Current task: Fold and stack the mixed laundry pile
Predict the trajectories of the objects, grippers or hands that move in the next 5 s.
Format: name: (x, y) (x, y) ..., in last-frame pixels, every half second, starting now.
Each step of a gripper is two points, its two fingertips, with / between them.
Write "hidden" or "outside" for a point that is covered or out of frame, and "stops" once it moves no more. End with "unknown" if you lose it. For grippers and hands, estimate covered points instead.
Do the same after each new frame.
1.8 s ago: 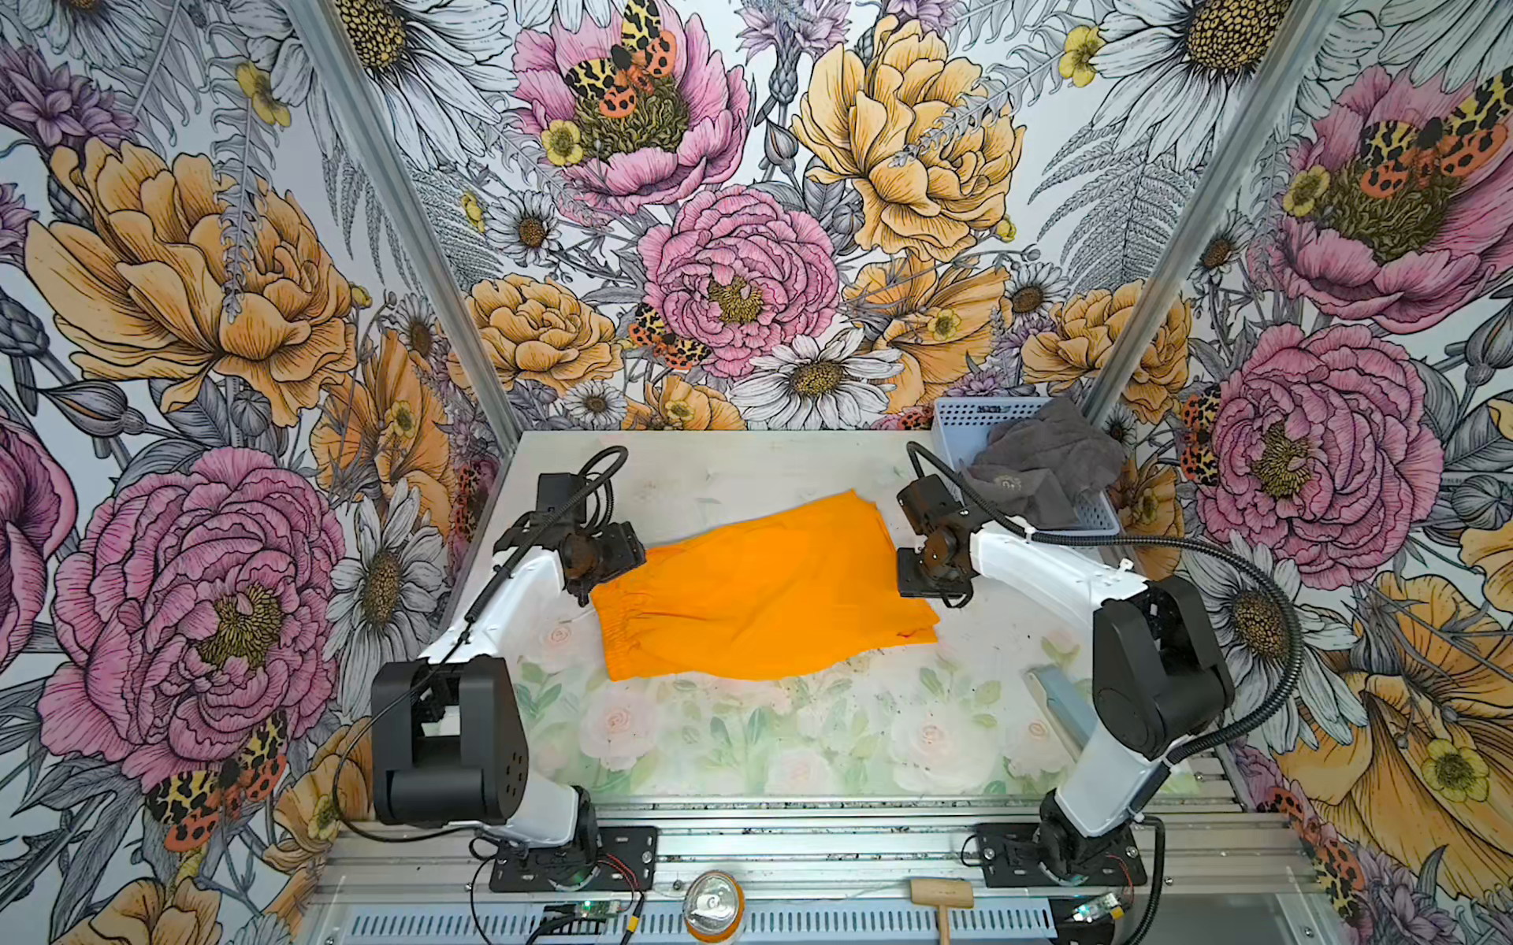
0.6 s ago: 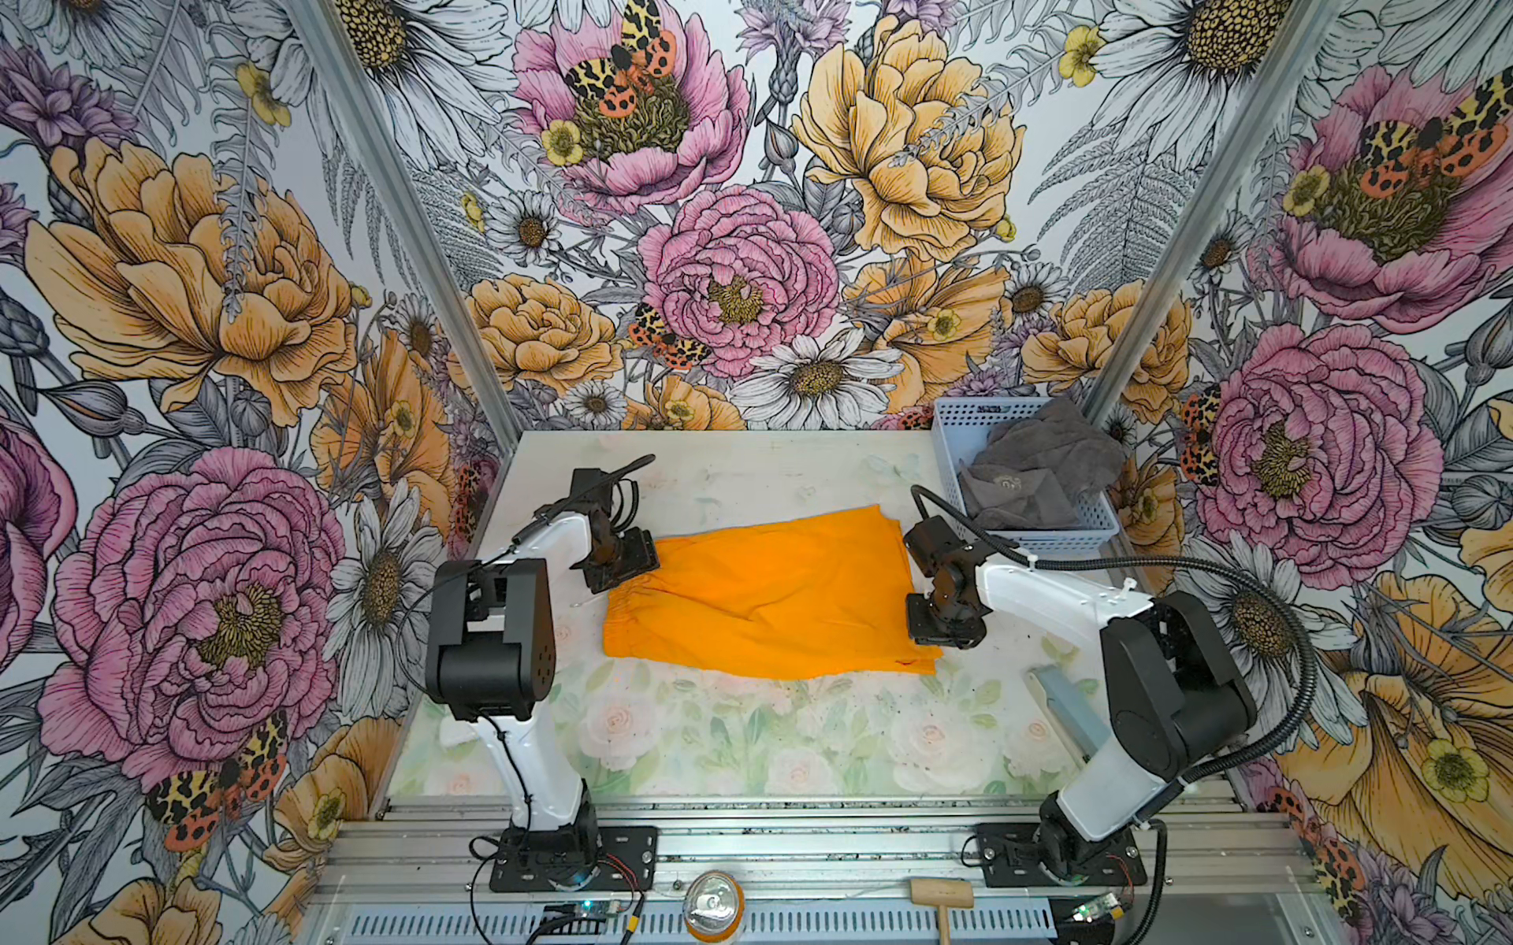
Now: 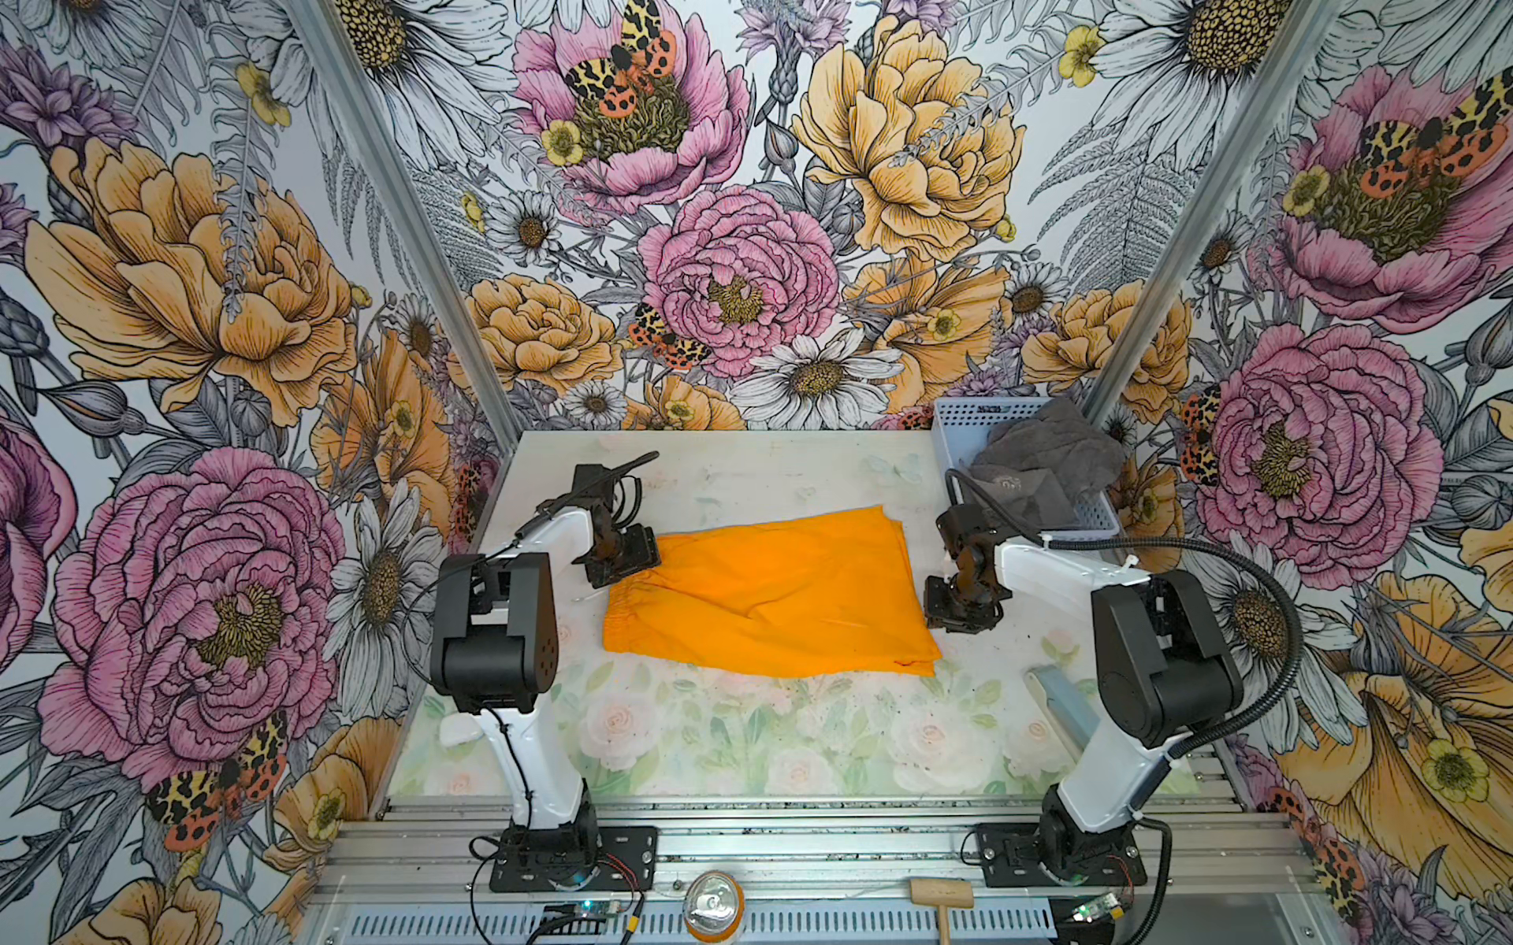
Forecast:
orange shorts: (773, 598) (773, 598) (773, 598) (773, 600) (775, 606) (775, 607) (775, 607) (775, 607) (772, 607) (767, 608) (742, 615)
robot's left gripper: (625, 575)/(660, 561) (625, 575)/(660, 561) (625, 575)/(660, 561) (624, 575)/(660, 561) (624, 576)/(660, 562) (619, 569)/(662, 552) (607, 599)/(646, 585) (620, 608)/(660, 600) (630, 608)/(648, 605) (637, 604)/(641, 603) (637, 548)/(642, 547)
robot's right gripper: (929, 624)/(946, 628) (932, 649)/(945, 653) (932, 654)/(932, 654) (937, 644)/(937, 644) (946, 684)/(946, 684) (931, 643)/(940, 645) (894, 622)/(904, 624) (892, 612)/(902, 615) (892, 610)/(903, 612) (884, 607)/(896, 610) (747, 585)/(756, 587)

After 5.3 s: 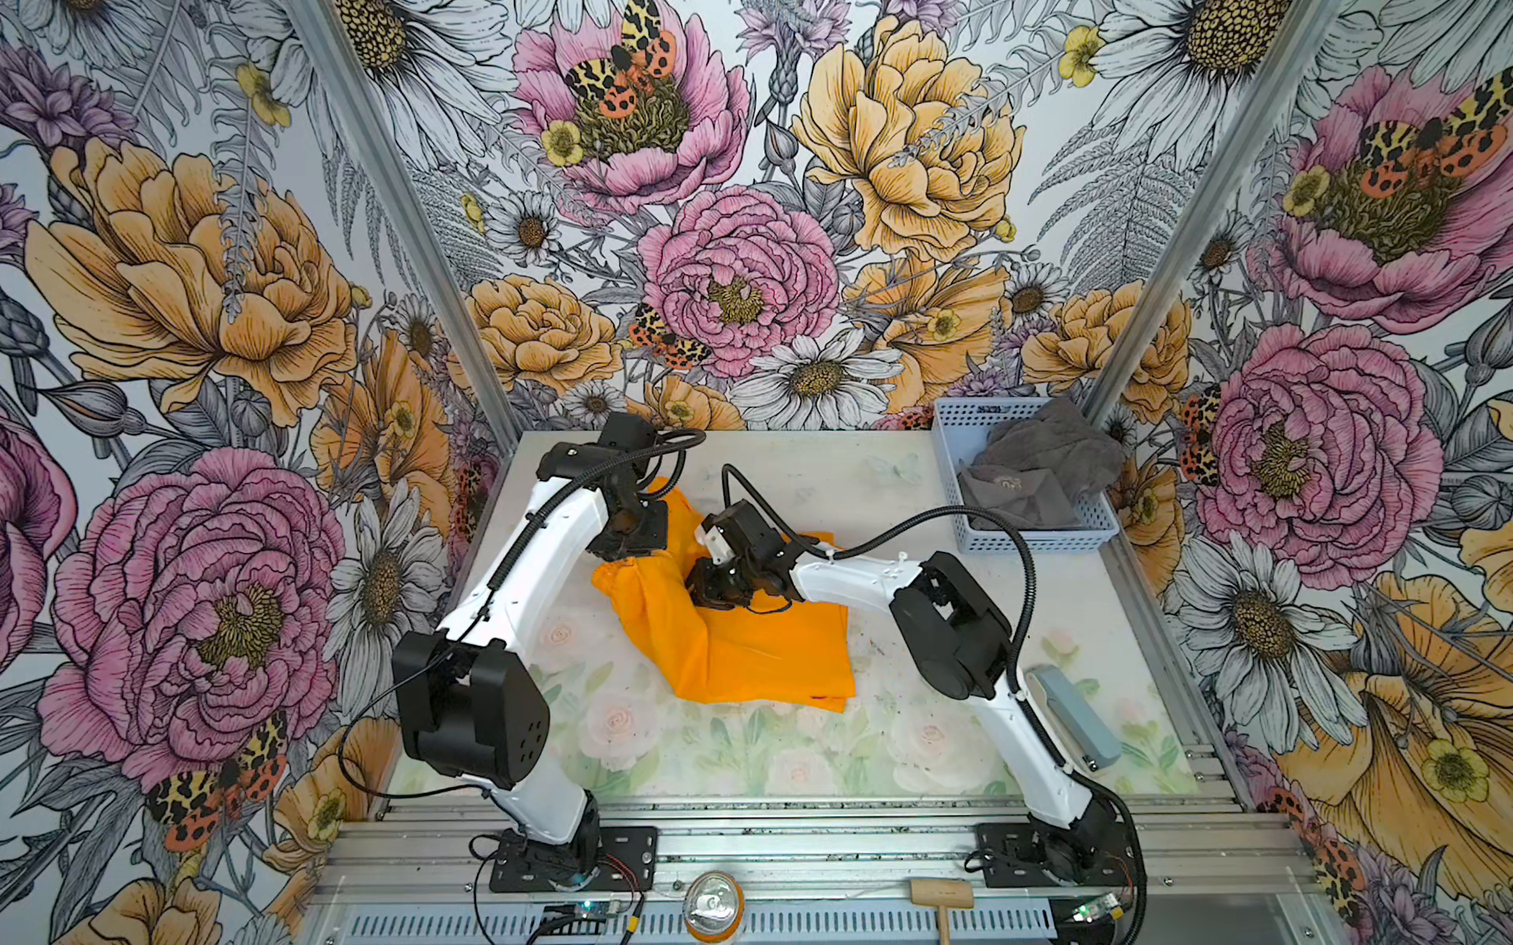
orange shorts: (726, 619) (742, 614) (762, 624) (770, 628) (769, 627) (771, 626) (777, 624) (781, 624) stops
robot's left gripper: (641, 549)/(646, 548) (681, 551)/(687, 551) (753, 584)/(759, 585) (779, 560)/(826, 564) (699, 580)/(747, 575) (687, 601)/(733, 592) (687, 608)/(731, 599) (687, 622)/(730, 614) (694, 624)/(736, 618) (694, 627)/(736, 620) (692, 639)/(734, 632)
robot's right gripper: (678, 595)/(688, 597) (785, 579)/(800, 585) (836, 613)/(853, 620) (868, 609)/(886, 616) (825, 606)/(848, 609) (813, 623)/(823, 623) (855, 611)/(855, 611) (856, 620)/(863, 620) (843, 606)/(860, 607) (857, 661)/(867, 662) (866, 626)/(879, 628)

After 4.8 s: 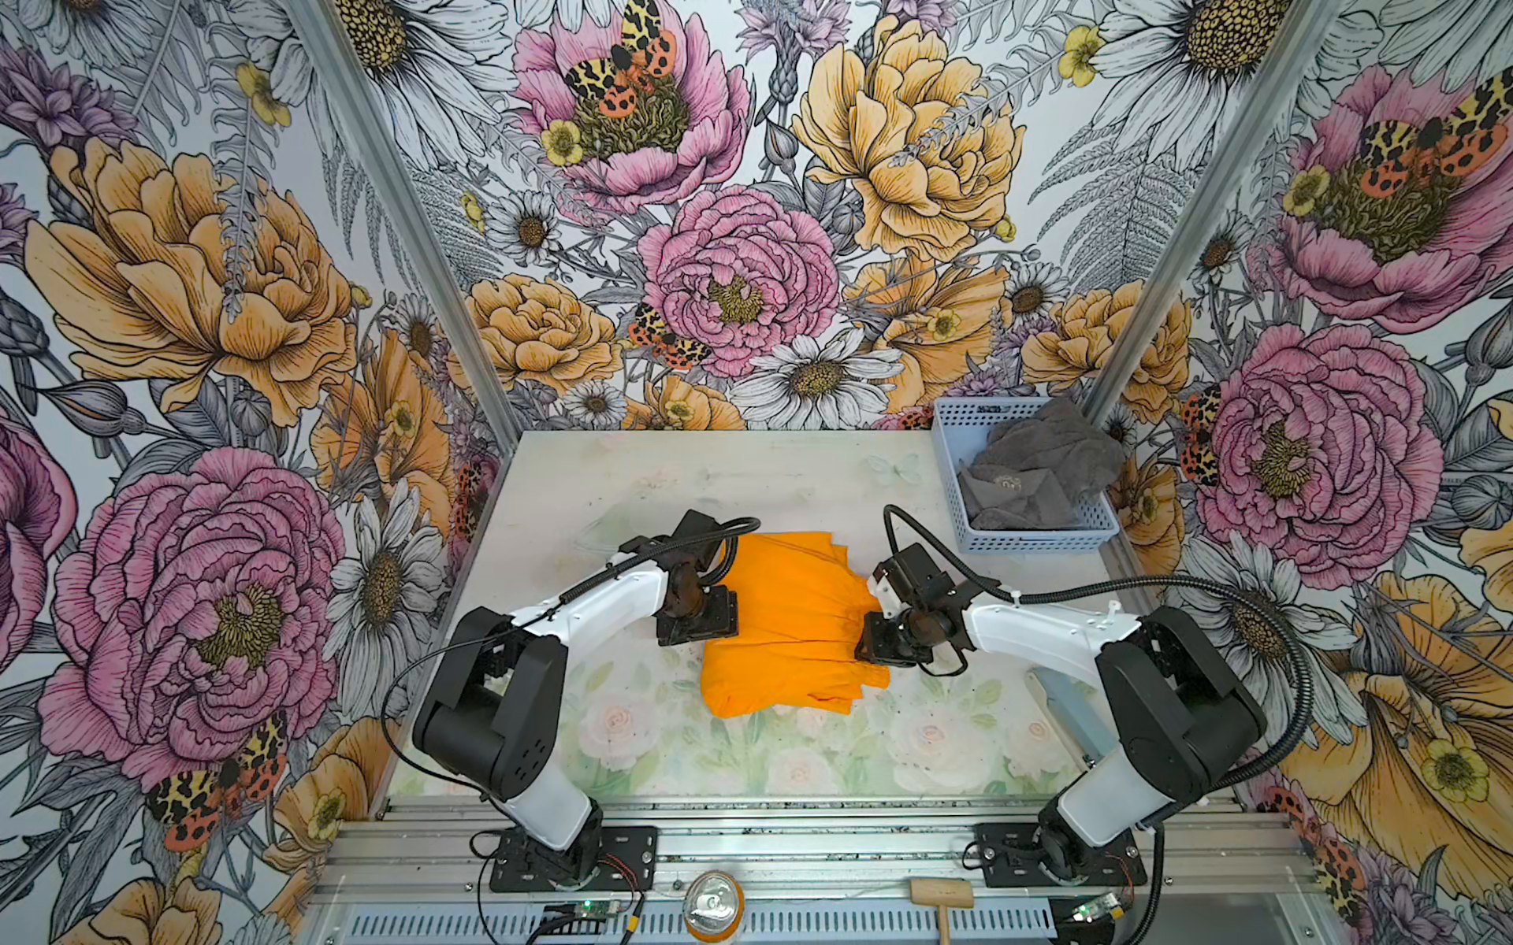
orange shorts: (787, 624) (797, 624) (797, 621) (794, 612) (788, 612) (785, 602) (781, 591) stops
robot's left gripper: (692, 637)/(734, 631) (694, 633)/(736, 627) (701, 640)/(741, 633) (702, 636)/(743, 628) (712, 557)/(751, 560) (692, 572)/(723, 573) (681, 626)/(711, 623) (682, 628)/(717, 623) (683, 642)/(711, 637) (684, 644)/(706, 640) (687, 576)/(720, 571)
robot's right gripper: (858, 654)/(871, 655) (859, 598)/(872, 600) (856, 586)/(869, 587) (841, 560)/(859, 560) (827, 628)/(852, 628) (838, 628)/(863, 626) (814, 553)/(836, 547) (845, 588)/(873, 584) (854, 636)/(874, 638) (864, 649)/(876, 650) (855, 598)/(871, 599)

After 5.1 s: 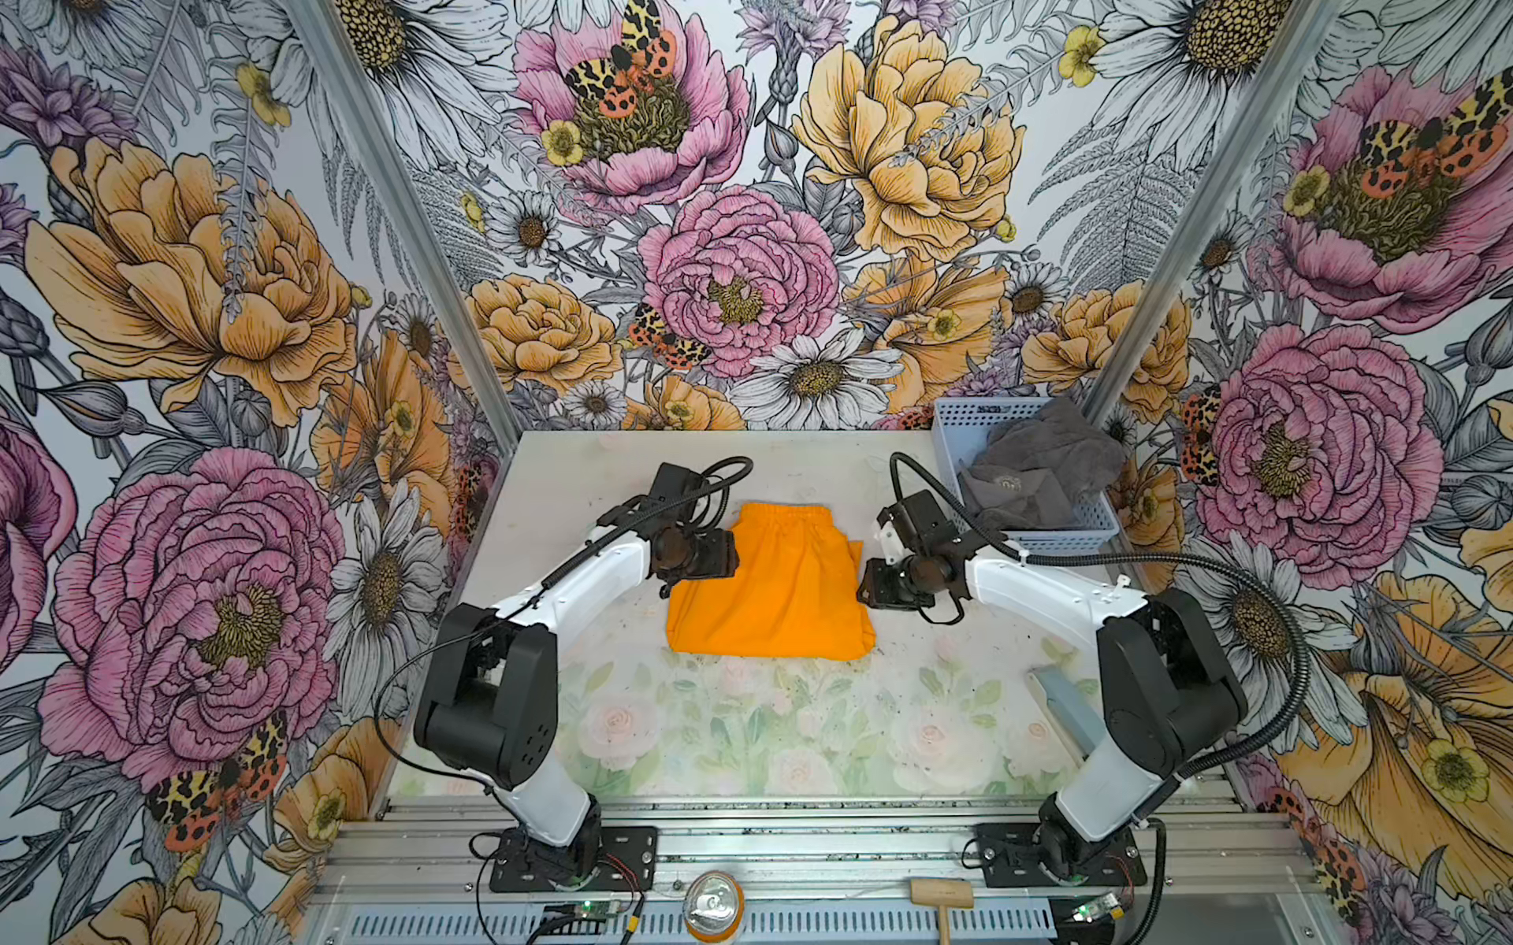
orange shorts: (771, 586) (771, 586) (768, 586) (667, 569) (604, 568) (578, 568) stops
robot's left gripper: (703, 565)/(739, 562) (768, 589)/(816, 593) (757, 598)/(806, 601) (645, 586)/(693, 584) (571, 585)/(619, 581) (577, 578)/(628, 577) (627, 573)/(669, 574) (661, 602)/(685, 603) (651, 600)/(696, 602) (672, 554)/(729, 553) (685, 573)/(741, 569)
robot's right gripper: (860, 596)/(876, 597) (900, 599)/(919, 602) (903, 599)/(923, 602) (903, 593)/(924, 597) (901, 594)/(922, 598) (897, 591)/(919, 596) (897, 590)/(918, 594) (898, 589)/(918, 593) (912, 576)/(934, 581) (1002, 466)/(1036, 481) (1003, 499)/(1012, 505)

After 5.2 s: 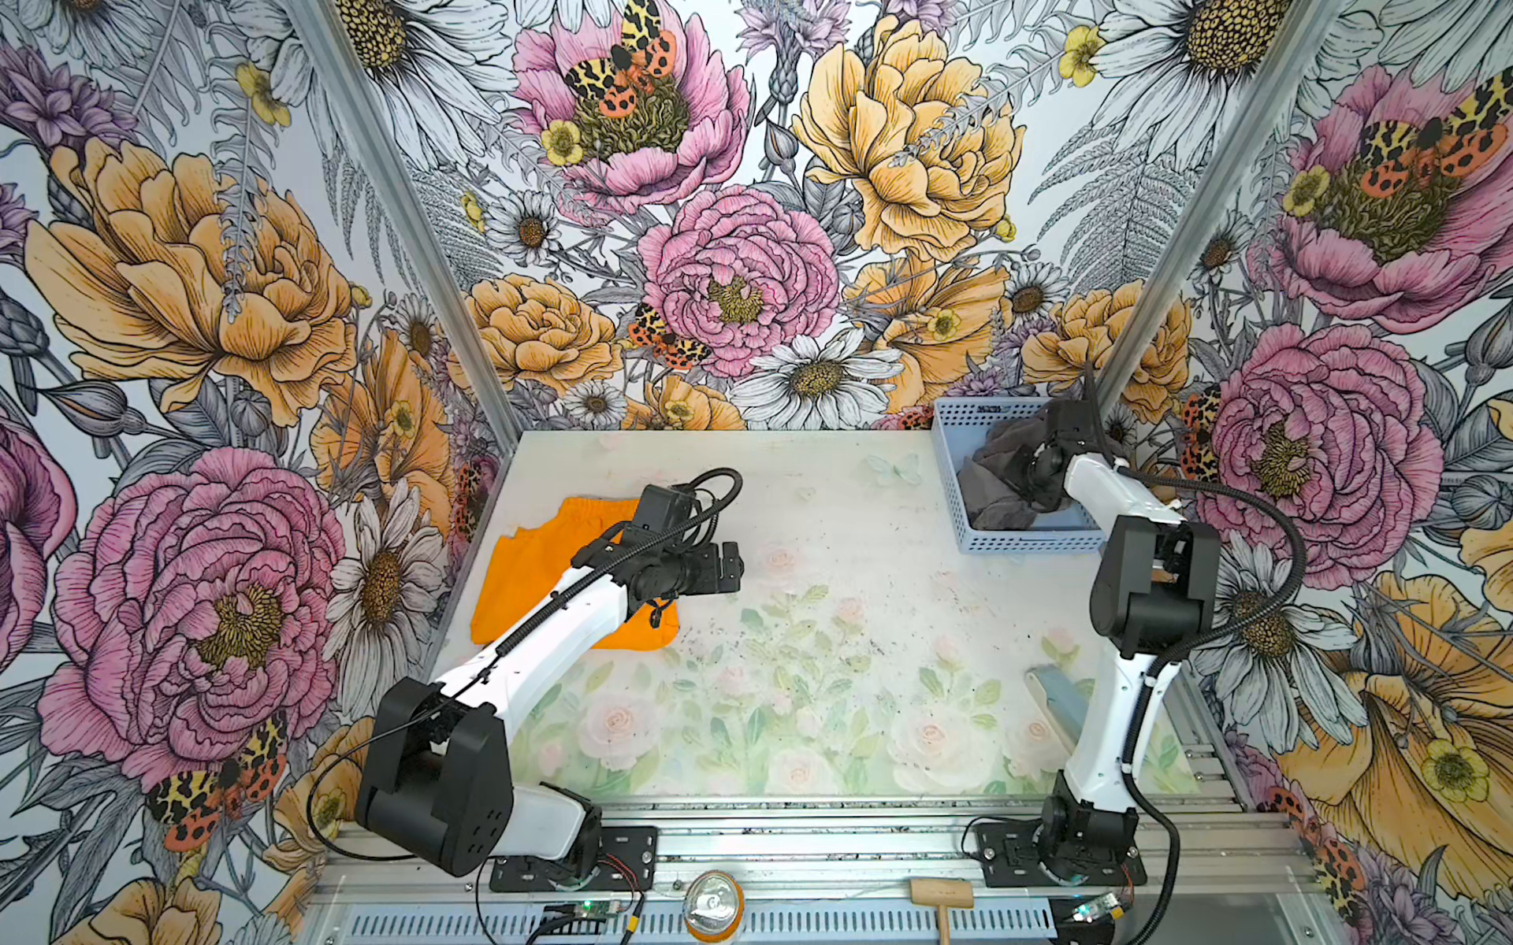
grey towel: (1040, 470) (1071, 361) (995, 400) (919, 438) (868, 541) (866, 594) stops
robot's left gripper: (687, 573)/(743, 568) (694, 566)/(750, 563) (687, 569)/(743, 565) (684, 568)/(740, 563) (679, 578)/(735, 571) (754, 638)/(804, 655) (780, 697)/(816, 729) (783, 704)/(804, 724) (787, 704)/(787, 704) (765, 670)/(802, 700) (770, 690)/(802, 722)
robot's right gripper: (1013, 481)/(1013, 481) (1082, 297)/(1082, 297) (1087, 175)/(1087, 175) (1009, 176)/(1009, 176) (905, 346)/(905, 346) (880, 439)/(904, 449) (916, 506)/(947, 516) (924, 524)/(955, 534) (923, 523)/(955, 534) (925, 560)/(956, 572) (926, 561)/(957, 573)

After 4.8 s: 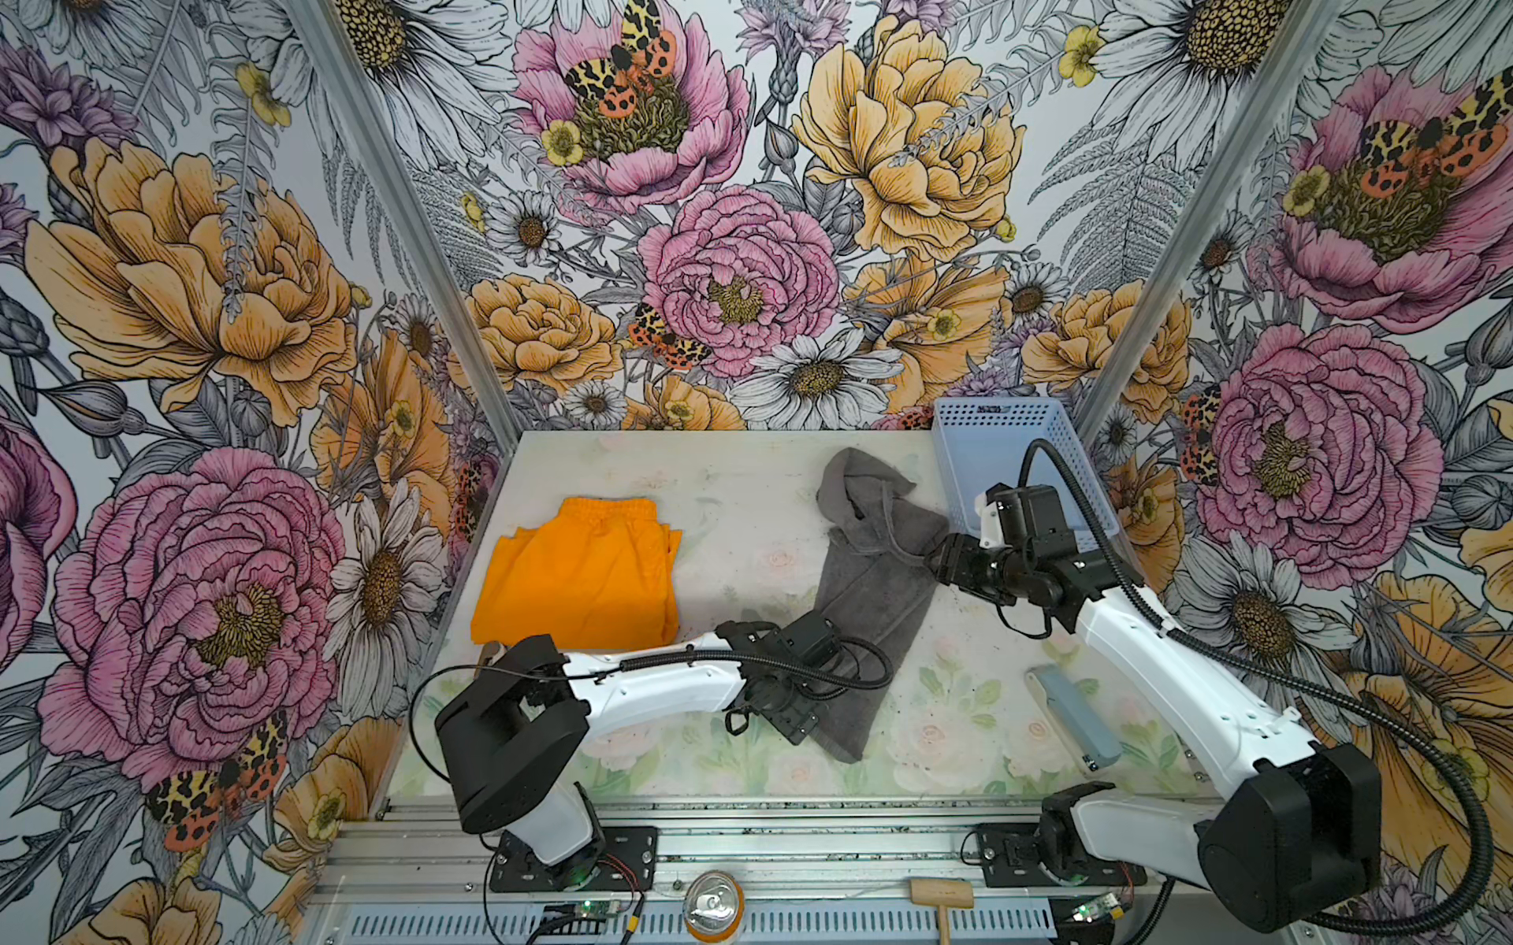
grey towel: (863, 605) (863, 605) (863, 605) (857, 605) (859, 596) (857, 593) (853, 595) (853, 595) (853, 587) (852, 517) (855, 453)
robot's left gripper: (769, 683)/(808, 720) (771, 687)/(795, 710) (784, 693)/(787, 695) (773, 633)/(775, 633) (763, 625)/(764, 626) (740, 643)/(741, 643) (736, 644)/(737, 644) (736, 645)/(737, 645) (735, 640)/(736, 640) (725, 522)/(727, 522) (709, 361)/(710, 361)
robot's right gripper: (926, 561)/(957, 573) (926, 561)/(957, 573) (925, 567)/(956, 579) (868, 680)/(900, 686) (884, 670)/(885, 670) (872, 604)/(903, 604) (930, 699)/(953, 700) (918, 682)/(938, 683) (928, 668)/(928, 668) (975, 486)/(976, 486) (1056, 317)/(1056, 317)

